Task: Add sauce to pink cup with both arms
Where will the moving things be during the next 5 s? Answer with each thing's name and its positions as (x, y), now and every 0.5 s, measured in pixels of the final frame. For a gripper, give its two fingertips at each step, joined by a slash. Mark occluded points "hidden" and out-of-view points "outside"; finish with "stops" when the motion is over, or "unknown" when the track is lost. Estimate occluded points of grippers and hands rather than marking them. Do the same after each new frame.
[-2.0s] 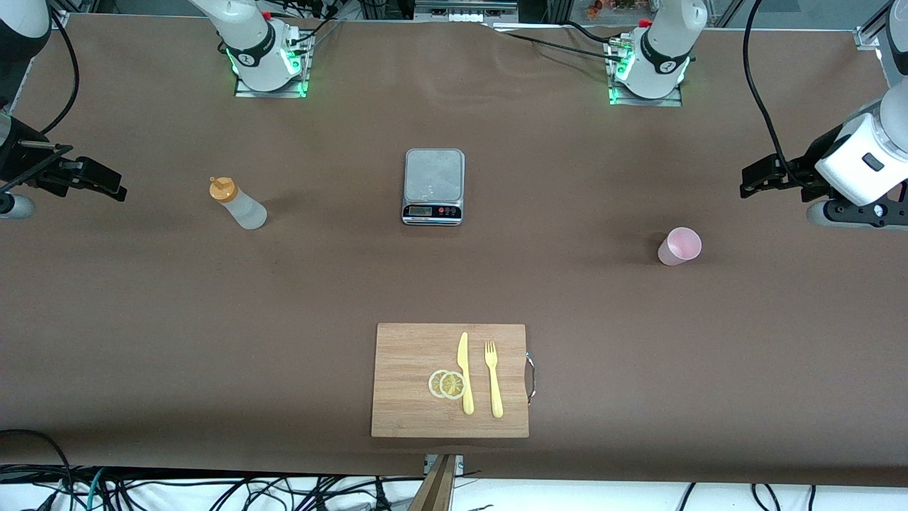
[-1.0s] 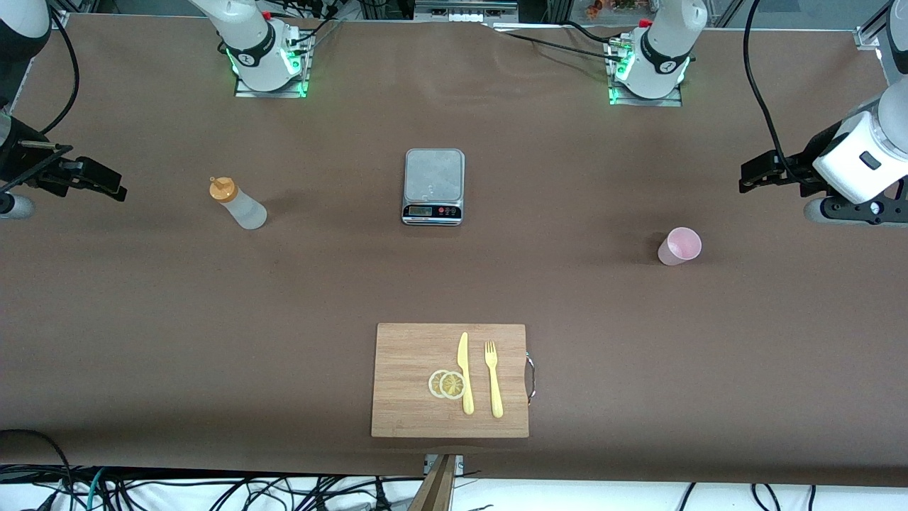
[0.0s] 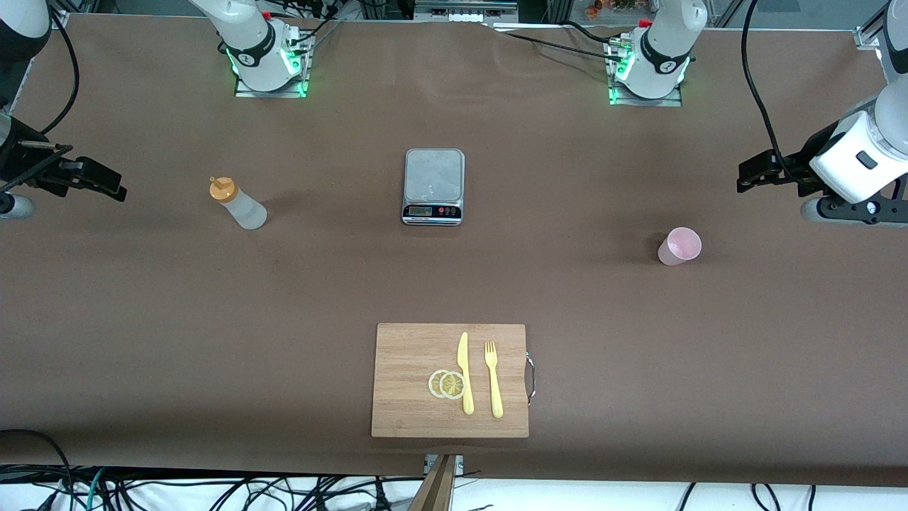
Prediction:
robot's left gripper: (741, 186)/(797, 189) (740, 186)/(796, 190) (740, 186)/(796, 190) (740, 186)/(796, 190) (740, 186)/(796, 190) (741, 190)/(796, 193) (740, 204)/(791, 205) (707, 233)/(750, 235) (696, 238)/(735, 240) (691, 241)/(728, 243) (688, 247)/(725, 249)

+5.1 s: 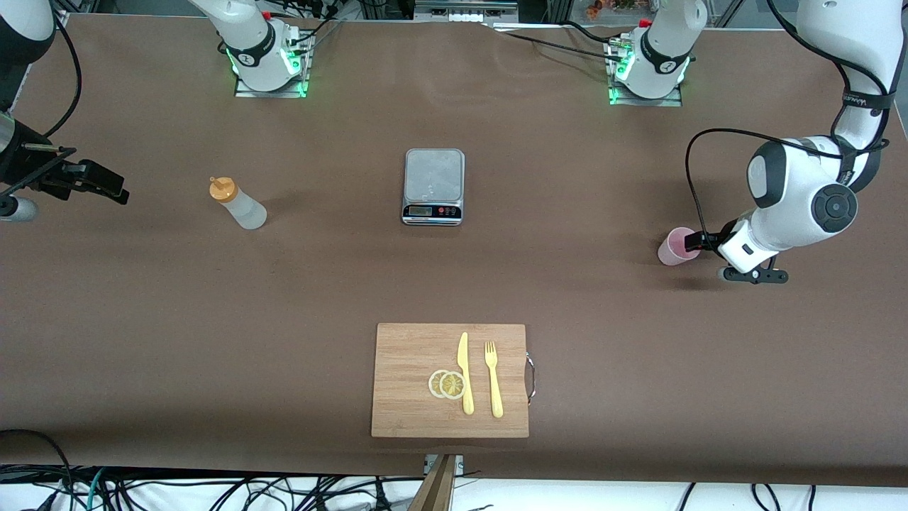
pink cup: (680, 246) (680, 246) (680, 246) (668, 244) (615, 234) (563, 225) (532, 220) hidden hidden hidden (437, 172)
robot's left gripper: (688, 247)/(725, 250) (685, 247)/(721, 250) (682, 242)/(716, 244) (688, 244)/(704, 245) (698, 250)/(699, 250) (627, 251)/(628, 252) (506, 197)/(508, 197) (465, 175)/(467, 175) (453, 172)/(454, 172) (441, 170)/(459, 173) (443, 166)/(486, 172)
robot's right gripper: (70, 195)/(123, 199) (70, 195)/(123, 199) (70, 195)/(123, 199) (70, 195)/(123, 199) (70, 195)/(123, 199) (70, 195)/(123, 199) (70, 195)/(123, 199) (77, 200)/(129, 204) (101, 221)/(149, 213) (128, 231)/(154, 201) (173, 234)/(174, 194)

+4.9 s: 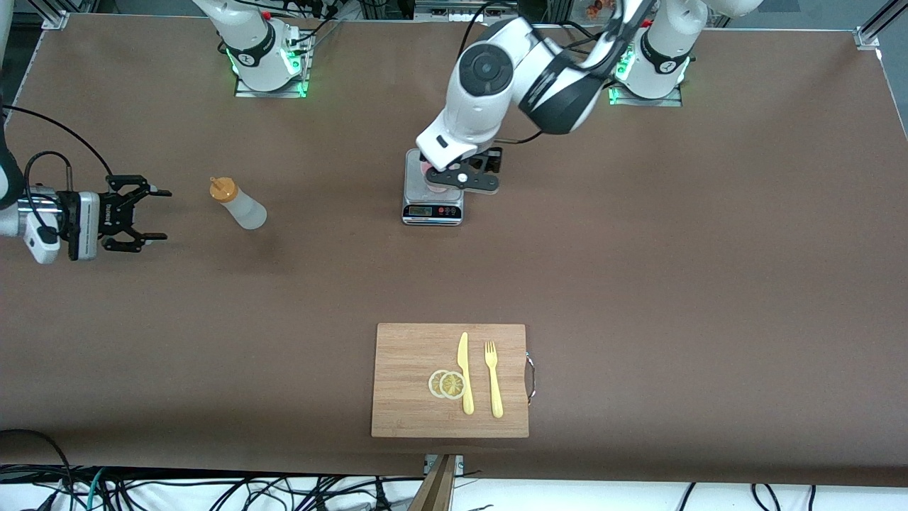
sauce bottle with orange cap: (240, 204) (240, 204) (240, 204) (240, 205) (248, 209) (250, 216) (266, 219) (325, 203) hidden (373, 175) (377, 172)
robot's left gripper: (435, 164)/(476, 170) (548, 197)/(597, 197) (707, 196)/(758, 197) (763, 188)/(817, 193) (743, 176)/(797, 185) stops
robot's right gripper: (166, 234)/(170, 195) (197, 228)/(194, 190) (216, 223)/(214, 188) (250, 222)/(244, 188) (267, 225)/(258, 192) (272, 217)/(267, 203) (288, 221)/(283, 210) (319, 209)/(315, 199) (353, 194)/(352, 183) (365, 185)/(364, 173) (371, 179)/(371, 168)

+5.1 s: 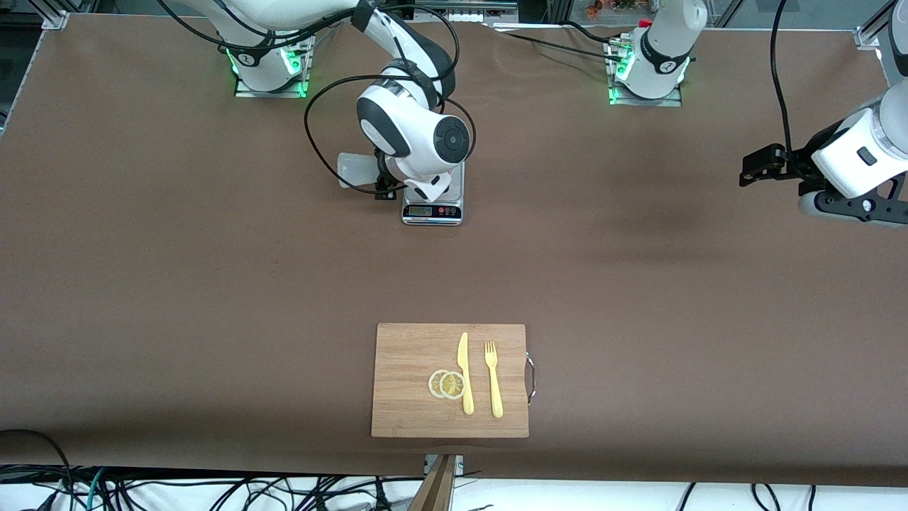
sauce bottle with orange cap: (379, 170) (379, 172) hidden hidden (300, 230) (251, 234) (250, 230) (245, 223) (238, 214) stops
robot's right gripper: (372, 179)/(372, 168) (372, 182)/(371, 171) (369, 185)/(368, 174) (337, 208)/(335, 197) (304, 236)/(300, 225) (272, 232)/(268, 222) (272, 228)/(269, 218) (265, 235)/(252, 204) (228, 232)/(212, 199) (202, 246)/(188, 208) (171, 248)/(175, 206)

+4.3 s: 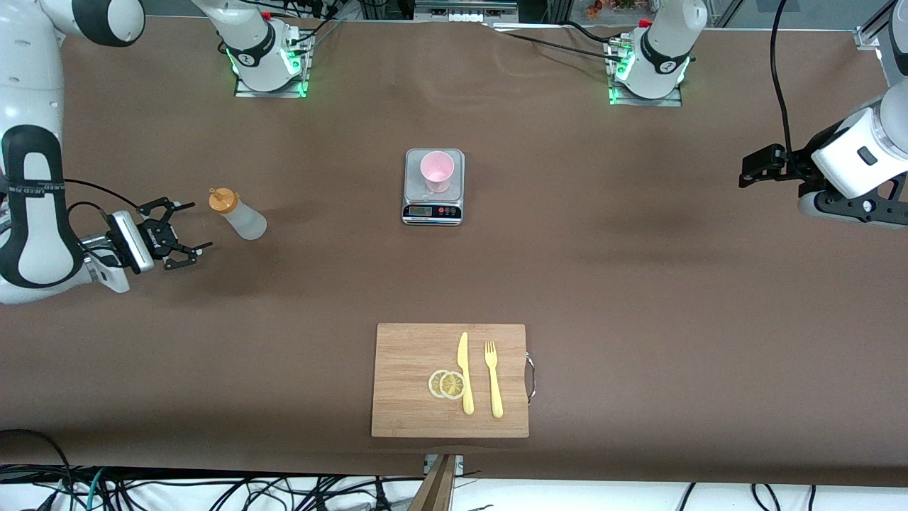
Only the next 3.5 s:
robot's right gripper: (210, 241)/(194, 205) (178, 248)/(175, 206) (158, 246)/(180, 207) (139, 231)/(184, 208) (119, 212)/(173, 205) (86, 191)/(141, 194) (70, 197)/(123, 202) (68, 199)/(121, 205)

